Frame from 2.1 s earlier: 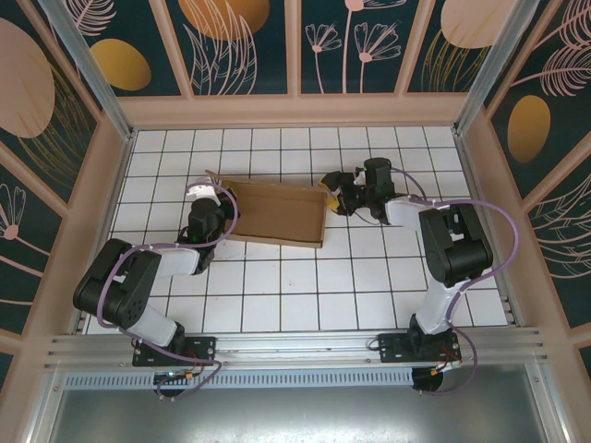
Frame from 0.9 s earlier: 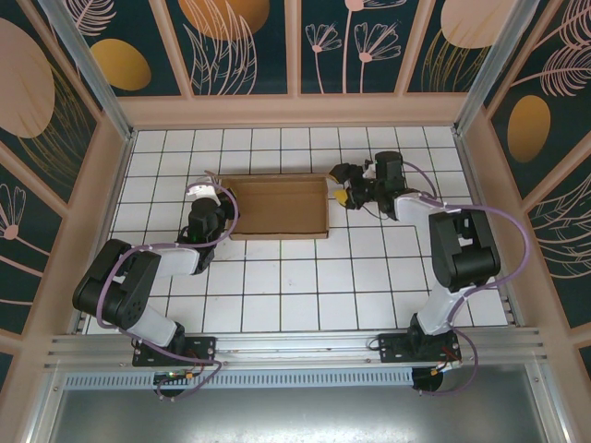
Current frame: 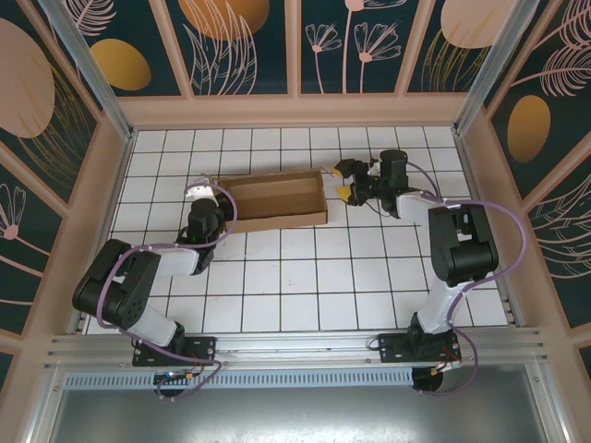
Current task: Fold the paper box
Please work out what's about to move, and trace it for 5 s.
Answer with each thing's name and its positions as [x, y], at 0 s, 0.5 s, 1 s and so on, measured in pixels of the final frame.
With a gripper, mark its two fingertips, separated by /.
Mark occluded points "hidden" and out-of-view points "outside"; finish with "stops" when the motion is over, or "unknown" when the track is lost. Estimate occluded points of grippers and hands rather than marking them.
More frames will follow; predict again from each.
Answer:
brown cardboard box: [272, 200] [272, 206] [269, 209] [265, 212] [265, 216] [266, 220] [267, 224] [272, 223] [276, 222] [278, 223] [281, 224]
robot's left gripper: [224, 192]/[224, 192] [224, 196]/[224, 196] [222, 197]/[223, 197] [218, 199]/[218, 199] [218, 203]/[218, 203] [219, 206]/[219, 206] [221, 205]/[222, 205] [218, 227]/[228, 225] [193, 224]/[200, 220] [214, 179]/[220, 177] [253, 220]/[253, 219]
robot's right gripper: [332, 170]/[336, 188] [332, 163]/[337, 181] [313, 165]/[318, 184] [308, 164]/[313, 182] [311, 182]/[315, 196] [311, 192]/[316, 202] [313, 192]/[319, 201] [317, 201]/[323, 205] [313, 195]/[318, 195] [299, 225]/[299, 225] [304, 226]/[306, 225]

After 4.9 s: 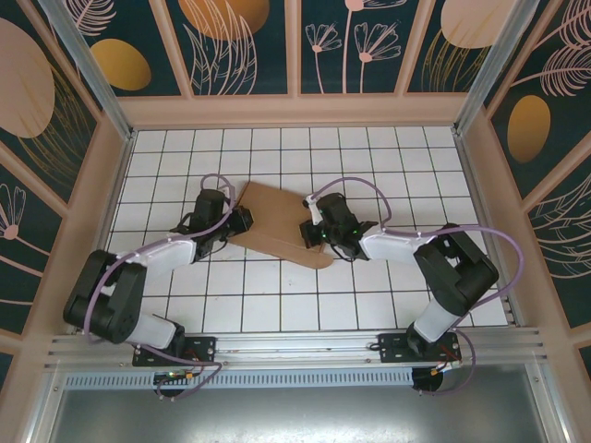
brown cardboard box: [281, 224] [281, 224] [281, 224] [282, 222] [282, 219] [280, 218] [281, 216] [287, 210] [289, 199] [285, 189] [284, 186]
robot's left gripper: [249, 216]/[250, 215] [245, 206]/[255, 203] [223, 198]/[235, 193] [238, 196]/[245, 194] [240, 193]/[245, 191] [238, 192]/[241, 190] [233, 195]/[240, 191] [229, 196]/[237, 187] [251, 216]/[258, 202] [255, 210]/[261, 197] [251, 182]/[256, 172]
robot's right gripper: [303, 227]/[303, 227] [322, 207]/[329, 206] [332, 222]/[345, 225] [332, 226]/[345, 232] [330, 219]/[343, 233] [315, 219]/[328, 232] [311, 216]/[315, 226] [321, 216]/[325, 224] [317, 204]/[320, 211] [314, 200]/[317, 208] [309, 186]/[307, 196]

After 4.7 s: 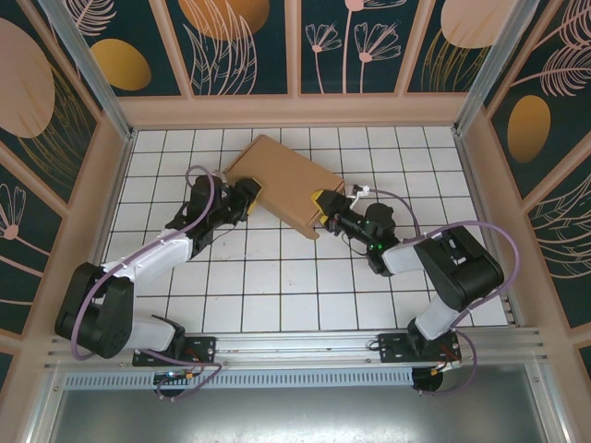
brown cardboard box: [284, 185] [285, 187] [286, 190] [287, 192] [289, 193] [291, 193] [293, 191] [292, 179] [287, 170] stops
robot's left gripper: [255, 200]/[261, 187] [248, 182]/[255, 174] [248, 171]/[264, 174] [268, 198]/[280, 212] [277, 205]/[286, 222] [281, 206]/[286, 223] [280, 208]/[283, 228] [277, 196]/[281, 209] [270, 187]/[273, 196] [265, 189]/[269, 199] [265, 188]/[270, 202]
robot's right gripper: [312, 196]/[312, 205] [309, 186]/[307, 196] [320, 192]/[321, 202] [323, 196]/[325, 206] [324, 195]/[326, 205] [325, 194]/[327, 205] [325, 196]/[326, 207] [326, 190]/[326, 201] [324, 189]/[322, 201] [322, 193]/[320, 203] [322, 196]/[320, 205]

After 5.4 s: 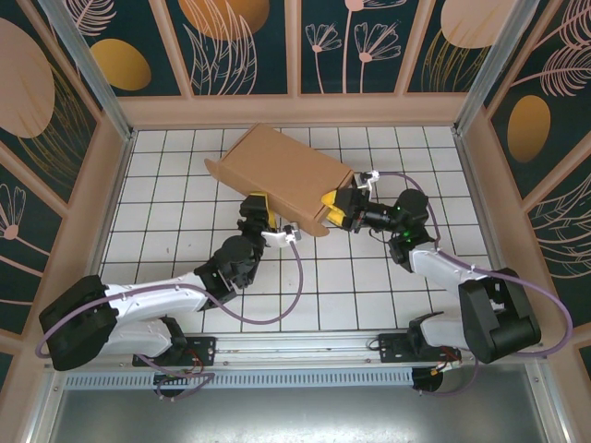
brown cardboard box: [282, 178] [282, 186] [281, 191] [280, 194] [283, 194] [291, 200] [294, 220] [298, 241] stops
robot's left gripper: [264, 193]/[269, 207] [262, 200]/[269, 218] [260, 192]/[268, 210] [262, 195]/[268, 214] [269, 198]/[271, 208] [287, 204]/[288, 220] [288, 236]/[288, 252] [294, 231]/[294, 255] [294, 212]/[295, 246] [292, 200]/[296, 237] [262, 156]/[296, 183]
robot's right gripper: [323, 200]/[321, 208] [325, 203]/[324, 212] [329, 207]/[327, 215] [325, 213]/[325, 219] [327, 207]/[328, 216] [373, 163]/[393, 170] [332, 199]/[337, 202] [295, 230]/[298, 231] [301, 207]/[307, 210] [302, 198]/[308, 199] [334, 161]/[341, 161]

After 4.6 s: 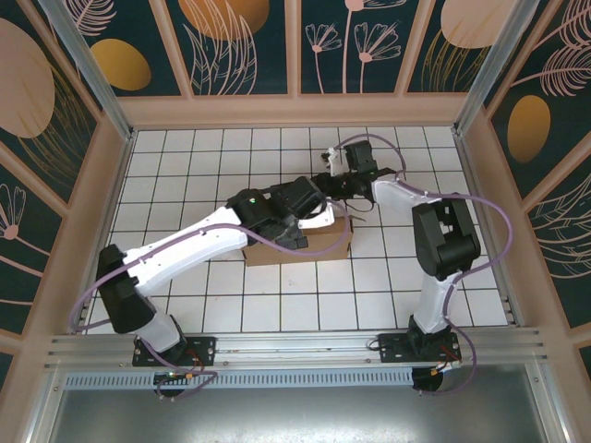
brown cardboard box: [298, 240] [298, 240] [298, 241] [298, 241] [298, 241] [297, 241] [293, 242] [289, 243] stops
robot's left gripper: [291, 196]/[298, 233] [258, 157]/[287, 170] [280, 191]/[280, 191] [275, 214]/[276, 214] [276, 214]/[277, 214] [277, 215]/[277, 215] [278, 216]/[278, 216] [278, 216]/[278, 216] [278, 216]/[278, 216] [244, 202]/[245, 202] [219, 223]/[219, 223]
robot's right gripper: [304, 191]/[312, 192] [335, 158]/[339, 158] [326, 180]/[327, 180] [319, 189]/[320, 189] [318, 217]/[326, 215] [344, 220]/[357, 220] [337, 224]/[348, 227] [339, 217]/[348, 219] [305, 231]/[308, 230] stops

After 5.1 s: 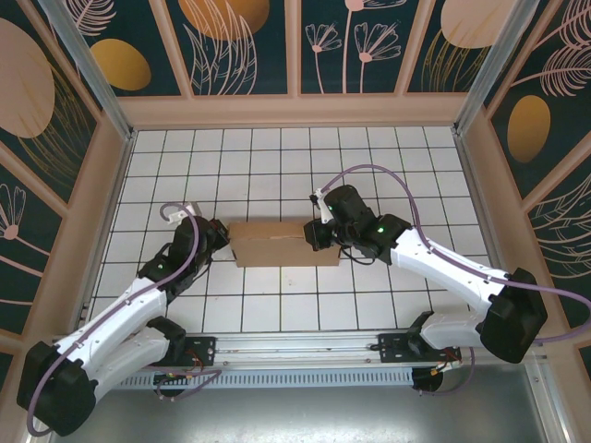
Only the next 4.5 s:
robot's left gripper: [219, 225]/[220, 224] [225, 228]/[225, 228] [213, 210]/[217, 207] [204, 195]/[235, 200] [203, 213]/[226, 231] [213, 224]/[224, 236] [218, 220]/[227, 231] [226, 222]/[227, 223] [227, 221]/[227, 221] [224, 216]/[224, 216]
robot's right gripper: [306, 232]/[308, 231] [306, 232]/[307, 231] [303, 229]/[313, 225] [334, 225]/[344, 215] [335, 233]/[342, 220] [341, 236]/[347, 224] [344, 242]/[350, 230] [343, 242]/[349, 231] [346, 223]/[352, 214] [349, 233]/[355, 223]

